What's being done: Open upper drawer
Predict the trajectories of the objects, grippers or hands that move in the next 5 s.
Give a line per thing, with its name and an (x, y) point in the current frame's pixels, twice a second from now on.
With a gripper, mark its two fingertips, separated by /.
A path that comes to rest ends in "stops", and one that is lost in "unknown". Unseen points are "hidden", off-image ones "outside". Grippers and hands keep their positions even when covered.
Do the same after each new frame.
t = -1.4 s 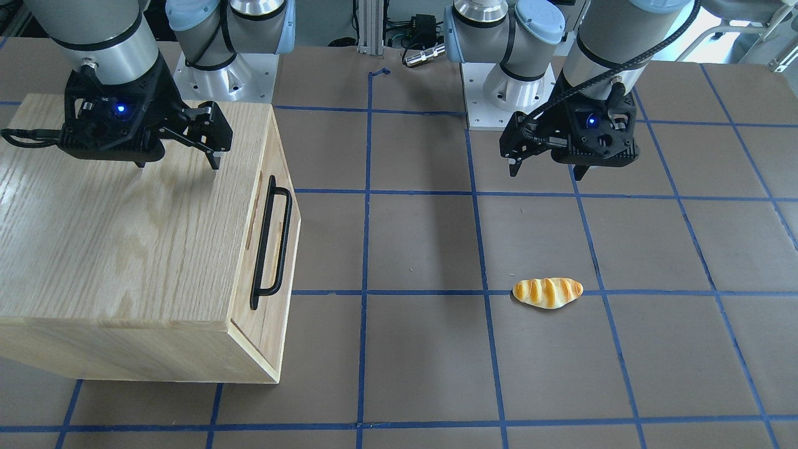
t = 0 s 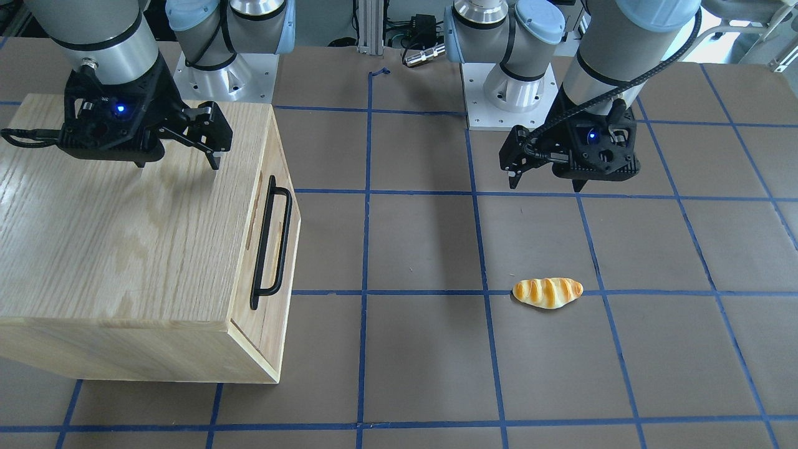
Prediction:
robot's left gripper: (572, 188)/(514, 186) (549, 191)/(492, 186) (511, 206)/(454, 198) (457, 226)/(400, 215) (408, 244)/(351, 231) (374, 256)/(316, 243) (348, 255)/(291, 241) (335, 250)/(279, 235) (335, 253)/(279, 239) (340, 256)/(284, 243) (348, 258)/(292, 246)

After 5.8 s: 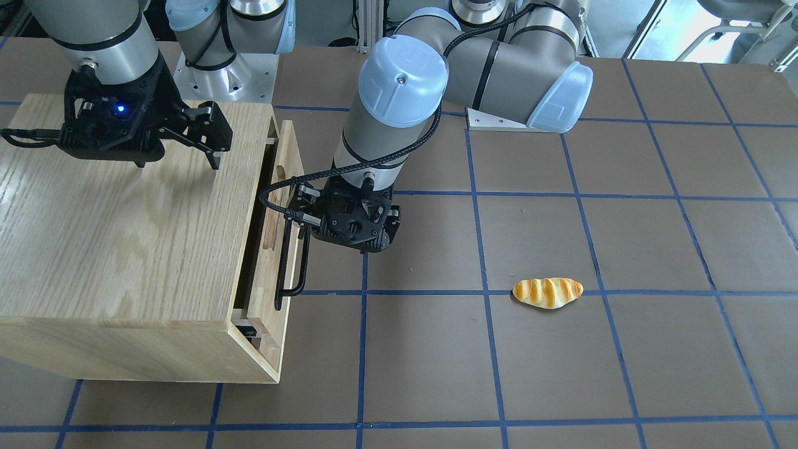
wooden upper drawer with black handle: (196, 234) (213, 235) (229, 235) (246, 236) (249, 236) (251, 236) (251, 236) (252, 236) (257, 236) (267, 236) (277, 237)
robot's left gripper: (360, 251)/(303, 239) (376, 254)/(320, 242) (397, 261)/(340, 250) (411, 261)/(354, 251) (424, 257)/(367, 246) (417, 256)/(360, 245) (411, 258)/(355, 246) (413, 261)/(357, 249) (421, 263)/(364, 252) (430, 266)/(373, 254) (444, 272)/(388, 259)

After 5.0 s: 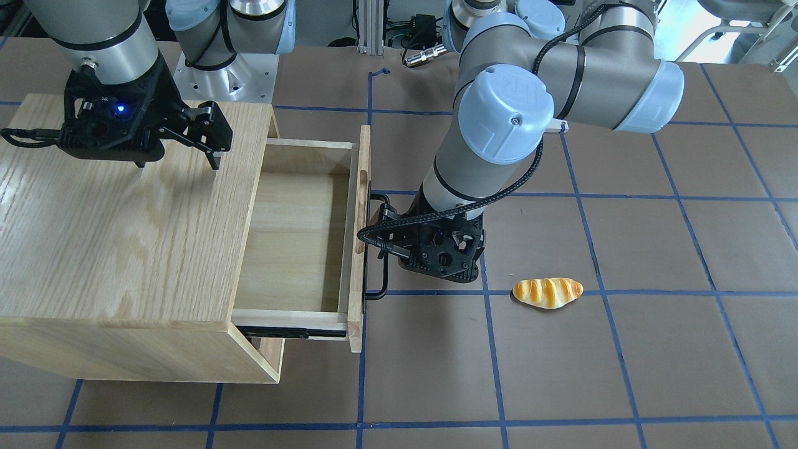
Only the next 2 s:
wooden upper drawer with black handle: (277, 237) (294, 237) (301, 237) stops
robot's left gripper: (444, 272)/(388, 259) (458, 275)/(401, 261) (466, 273)/(409, 259) (497, 235)/(437, 223) (572, 211)/(510, 206)

